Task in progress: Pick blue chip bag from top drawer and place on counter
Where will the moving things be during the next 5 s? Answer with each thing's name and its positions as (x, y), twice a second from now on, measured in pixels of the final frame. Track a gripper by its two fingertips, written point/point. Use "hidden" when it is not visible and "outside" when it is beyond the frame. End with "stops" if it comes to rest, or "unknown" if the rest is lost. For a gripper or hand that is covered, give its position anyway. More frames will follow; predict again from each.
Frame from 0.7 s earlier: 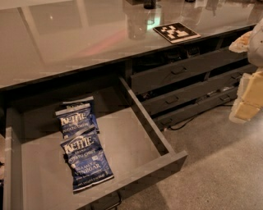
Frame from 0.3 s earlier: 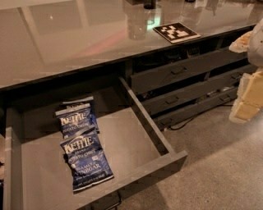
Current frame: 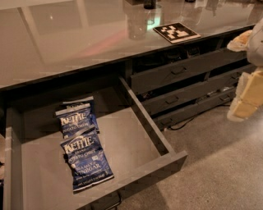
robot gripper with yellow fingers: (228, 47)/(232, 119) (208, 39)/(214, 105) (180, 39)/(191, 100) (152, 49)/(172, 102) (139, 58)/(163, 106) (126, 63)/(151, 111) (114, 71)/(130, 117) (106, 80)/(113, 123) (99, 94)/(105, 134) (92, 104)/(99, 143) (89, 108)/(96, 147)

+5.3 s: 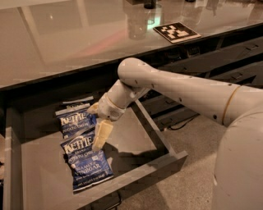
blue Kettle chip bag: (86, 159) (86, 159) (86, 160) (85, 163) (85, 164) (87, 161) (95, 146) (102, 132) (117, 114) (139, 99) (161, 87)
blue Kettle chip bag: (77, 132) (77, 132) (76, 133) (75, 135) (73, 136) stops
robot gripper with yellow fingers: (88, 111)/(95, 150) (90, 119)/(93, 158) (92, 127)/(91, 162) (91, 135)/(90, 162) (89, 145)/(89, 159) (91, 146)/(91, 151) (102, 132)/(102, 137) (112, 119)/(113, 123) (129, 102)/(129, 105) (151, 87)/(151, 91) (173, 75)/(174, 80)

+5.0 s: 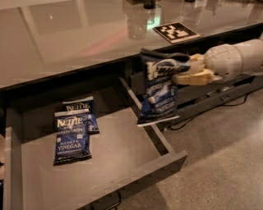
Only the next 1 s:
blue Kettle chip bag: (161, 87) (158, 88) (155, 88)

